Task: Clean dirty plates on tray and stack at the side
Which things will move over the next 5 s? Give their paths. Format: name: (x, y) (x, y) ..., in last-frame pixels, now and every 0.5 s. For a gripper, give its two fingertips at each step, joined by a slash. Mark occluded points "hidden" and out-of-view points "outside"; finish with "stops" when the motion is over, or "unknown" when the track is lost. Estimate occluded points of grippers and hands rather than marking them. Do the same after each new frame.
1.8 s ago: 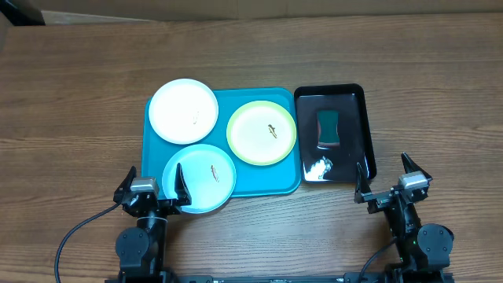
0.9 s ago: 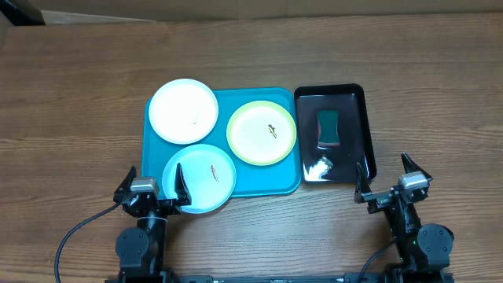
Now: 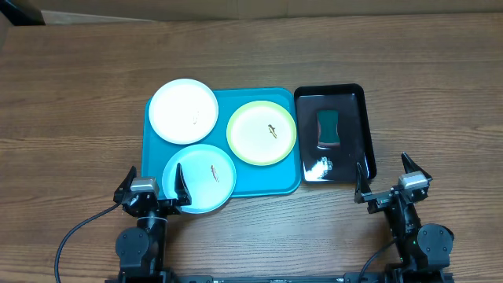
left gripper: (133, 167)/(179, 164) (133, 167)/(179, 164) (133, 167)/(179, 164) (133, 167)/(179, 164) (142, 169)/(188, 170) (157, 166)/(199, 172) (189, 141)/(213, 157) (221, 115)/(227, 141) (224, 104)/(226, 132) (219, 97)/(222, 124) (217, 93)/(220, 120)
right gripper: (358, 163)/(404, 153) (356, 164)/(401, 153) (353, 165)/(398, 153) (353, 165)/(398, 153) (353, 165)/(398, 153) (353, 165)/(398, 153) (353, 165)/(398, 153) (353, 165)/(398, 153) (353, 165)/(398, 151) (353, 166)/(398, 149) (355, 163)/(390, 142)

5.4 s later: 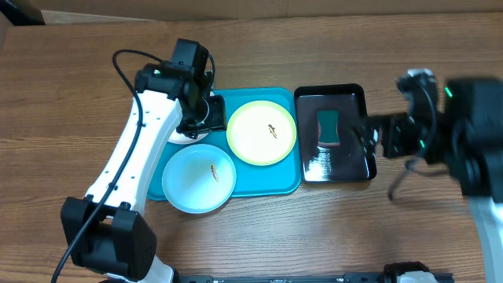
green and pink sponge: (328, 128) (328, 128) (328, 128) (328, 128) (328, 128) (328, 128) (331, 127) (334, 122) stops
left gripper: (222, 101)/(225, 128) (230, 105)/(232, 131) (233, 107)/(233, 132) (233, 107)/(234, 132) (233, 107)/(234, 132) (233, 107)/(234, 132) (234, 108)/(235, 132) (234, 108)/(235, 132) (233, 109)/(234, 132) (239, 113)/(239, 134) (239, 116)/(238, 135)
right gripper: (362, 151)/(358, 123) (339, 120)/(360, 116) (317, 119)/(344, 118) (315, 128)/(343, 128) (316, 130)/(341, 130) (319, 131)/(339, 131) (324, 129)/(339, 129) (327, 124)/(342, 124) stops

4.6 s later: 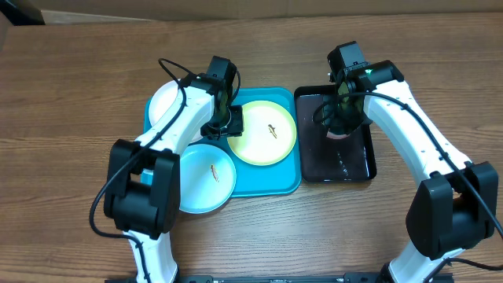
green and pink sponge: (337, 122) (337, 122) (337, 123) (337, 124) (330, 122) (314, 115) (299, 108) (288, 112) (281, 124) (278, 130) (276, 130)
left gripper: (240, 113)/(240, 134) (239, 116)/(238, 135) (238, 121)/(238, 136) (238, 125)/(237, 136) stops
right gripper: (330, 125)/(345, 125) (330, 125)/(345, 125) (330, 126)/(345, 126) (329, 126)/(344, 126) (324, 124)/(338, 123) (309, 117)/(323, 116) (295, 110)/(308, 108) (284, 115)/(297, 112) (275, 128)/(289, 125) (271, 133)/(285, 130) (269, 133)/(284, 130)

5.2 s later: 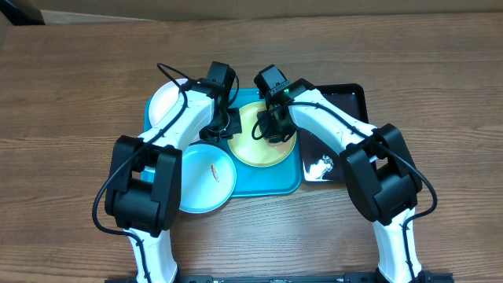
yellow plate: (262, 134) (262, 134) (263, 134) (263, 134) (263, 134) (263, 134) (266, 125) (270, 115) (274, 105) (300, 104) (305, 108)
green and pink sponge: (276, 130) (260, 134) (308, 118) (343, 125) (344, 132) stops
left gripper: (238, 127)/(237, 134) (238, 127)/(237, 134) (239, 127)/(238, 134) (240, 127)/(239, 134) (240, 127)/(239, 135) (241, 129)/(240, 137) (242, 120)/(241, 128) (243, 107)/(243, 115) (244, 94)/(244, 103) (266, 101)/(266, 106) (270, 108)/(270, 113)
right gripper: (269, 133)/(283, 130) (256, 132)/(269, 135) (305, 118)/(318, 121) (334, 128)/(351, 128) (348, 123)/(365, 118) (383, 96)/(392, 76) (390, 90)/(398, 68) stops

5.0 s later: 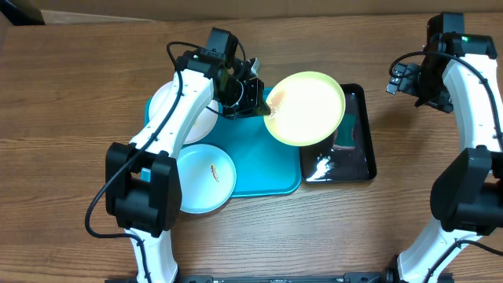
yellow plate: (305, 108) (298, 103) (299, 101) (304, 101) (319, 109) (332, 90) (334, 92) (338, 98) (304, 106) (281, 93) (331, 125)
left gripper: (270, 108)/(270, 113) (268, 97)/(267, 104) (273, 93)/(272, 101) (283, 93)/(281, 101) (312, 95)/(310, 102) (315, 89)/(312, 96) (314, 92)/(311, 99) (313, 99)/(310, 105) (276, 93)/(274, 101) (243, 92)/(243, 97) (321, 108)/(318, 115)

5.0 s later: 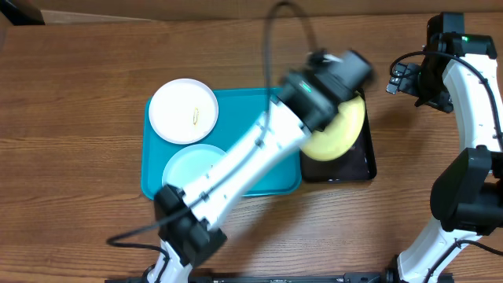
yellow plate: (331, 125) (344, 96) (322, 91) (252, 101) (172, 112) (92, 124) (99, 122) (106, 120) stops
left gripper: (321, 108)/(318, 115) (328, 91)/(324, 97) (300, 88)/(297, 94) (229, 102)/(227, 108) (149, 119)/(149, 126) (68, 136)/(71, 144) (108, 125)/(113, 140) (147, 115)/(155, 137) (165, 146)/(173, 169) (167, 150)/(175, 173) (168, 161)/(177, 182)

